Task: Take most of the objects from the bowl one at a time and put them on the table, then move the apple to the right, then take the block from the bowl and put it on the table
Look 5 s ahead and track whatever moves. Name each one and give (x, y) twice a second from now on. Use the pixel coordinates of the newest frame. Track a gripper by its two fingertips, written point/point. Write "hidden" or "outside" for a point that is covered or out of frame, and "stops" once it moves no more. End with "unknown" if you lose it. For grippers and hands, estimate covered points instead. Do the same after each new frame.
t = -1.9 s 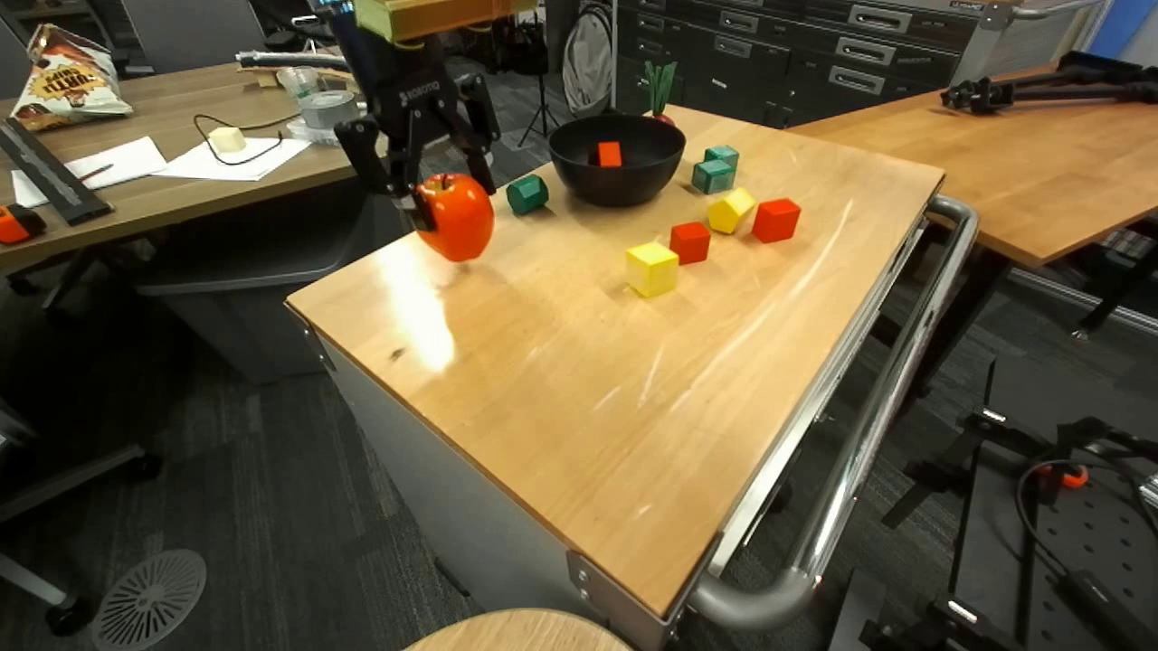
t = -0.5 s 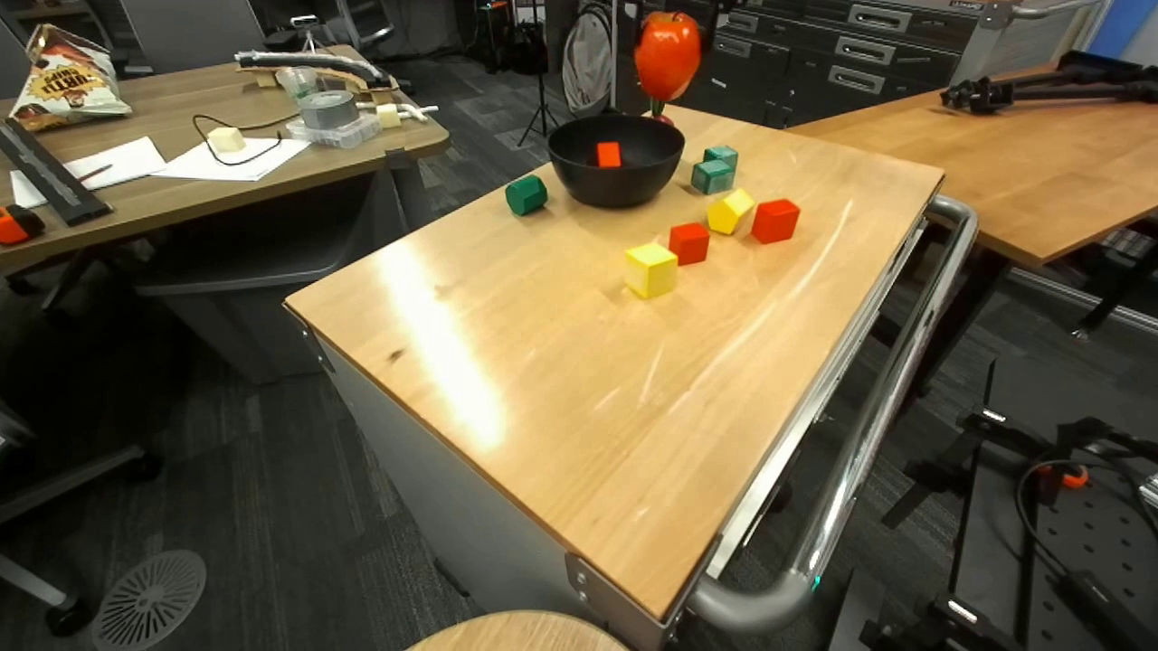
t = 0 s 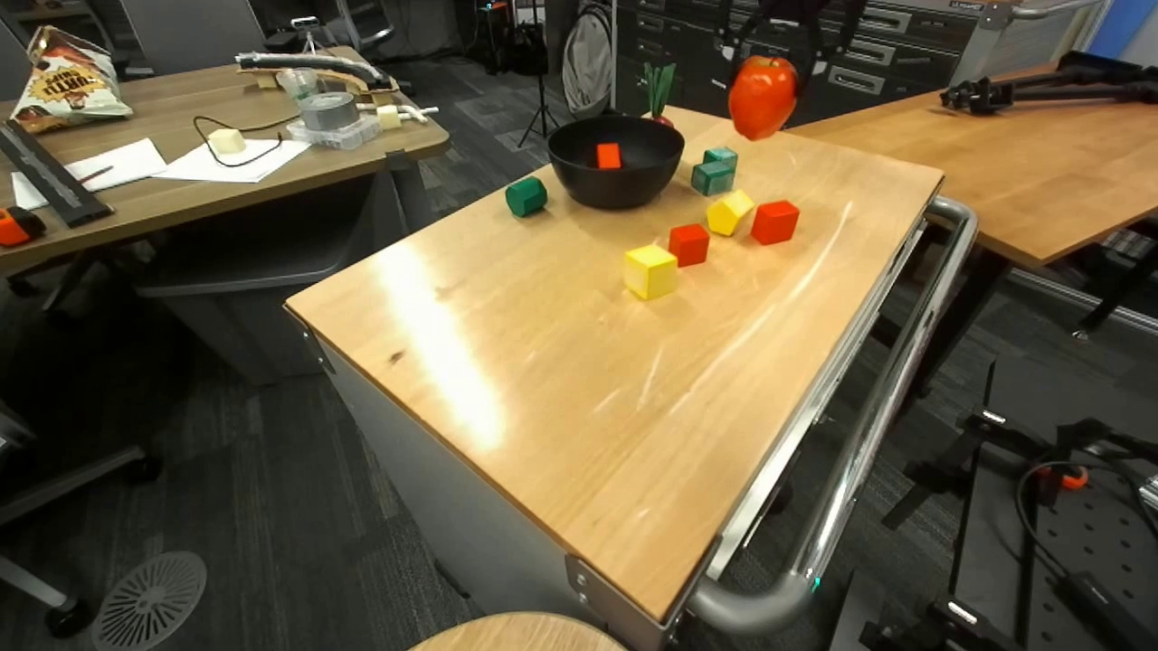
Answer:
red apple: (762, 98) (841, 150) (866, 175) (858, 162) (846, 160) (818, 170) (790, 171) (762, 172) (767, 175) (781, 178) (784, 179)
gripper: (798, 101)/(735, 91) (899, 171)/(829, 156) (902, 183)/(836, 165) (892, 171)/(830, 151) (882, 169)/(821, 150) (852, 184)/(794, 162) (858, 179)/(788, 154) (870, 125)/(797, 100) (766, 27)/outside (614, 52)/(536, 29) (623, 88)/(549, 76)

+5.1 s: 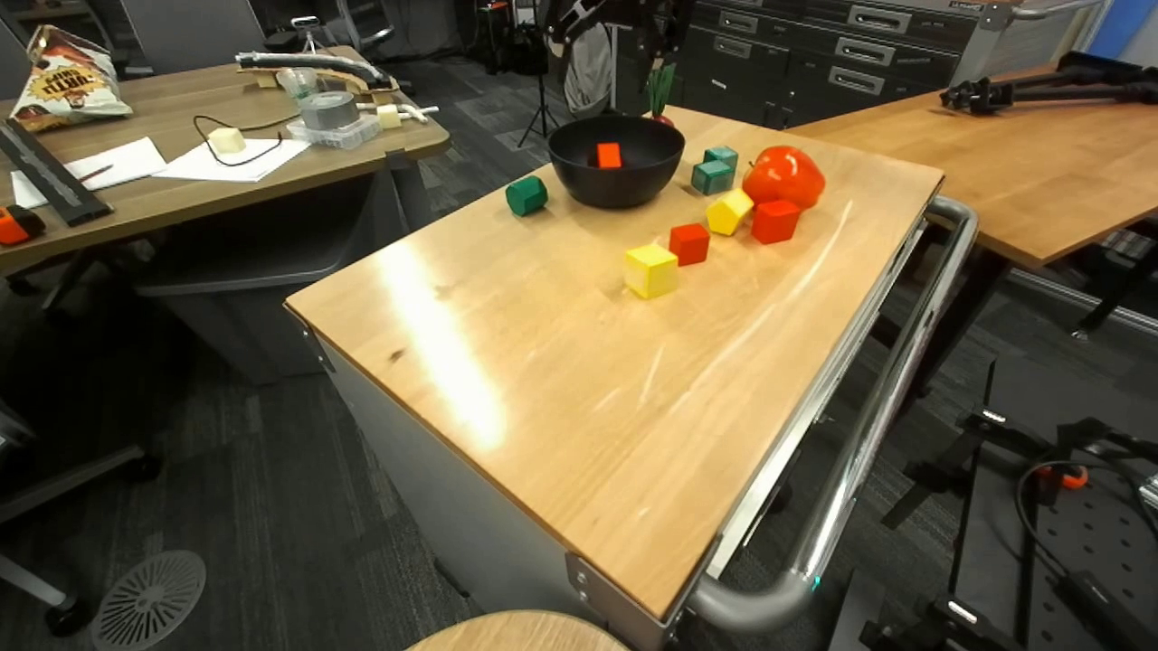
orange block: (610, 157) (610, 157) (610, 157) (610, 157) (599, 160) (592, 153) (595, 139) (570, 168) (544, 198) (525, 225) (521, 250)
gripper: (634, 91)/(562, 84) (644, 103)/(578, 109) (630, 140)/(566, 147) (633, 153)/(572, 159) (612, 164)/(581, 166) (601, 158)/(580, 156) (605, 145)/(584, 140) (598, 107)/(573, 103) (564, 153)/(534, 154) (531, 245)/(501, 250) (542, 273)/(503, 278)

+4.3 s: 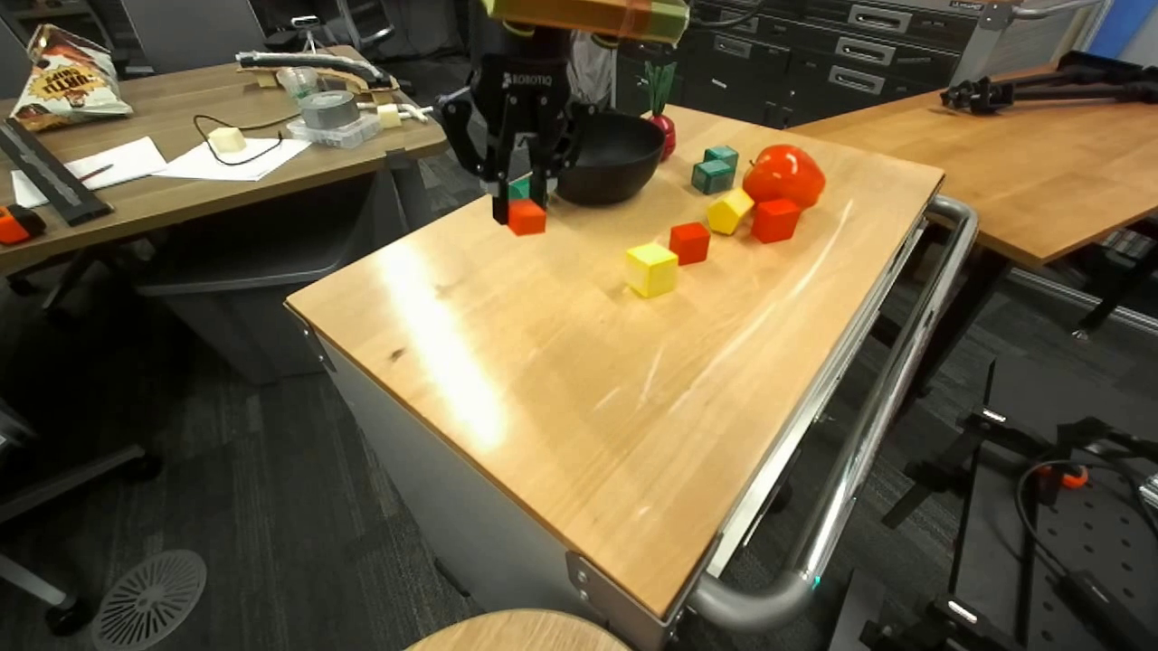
orange block: (527, 217) (523, 242) (519, 266) (516, 286) stops
gripper: (536, 220)/(506, 224) (539, 273)/(510, 278) (543, 227)/(471, 228) (614, 108)/(539, 105) (639, 106)/(573, 103) (627, 154)/(569, 154) (634, 190)/(578, 193) (607, 195)/(588, 195) (592, 194)/(589, 194) (589, 110)/(586, 110) (617, 60)/(590, 53)

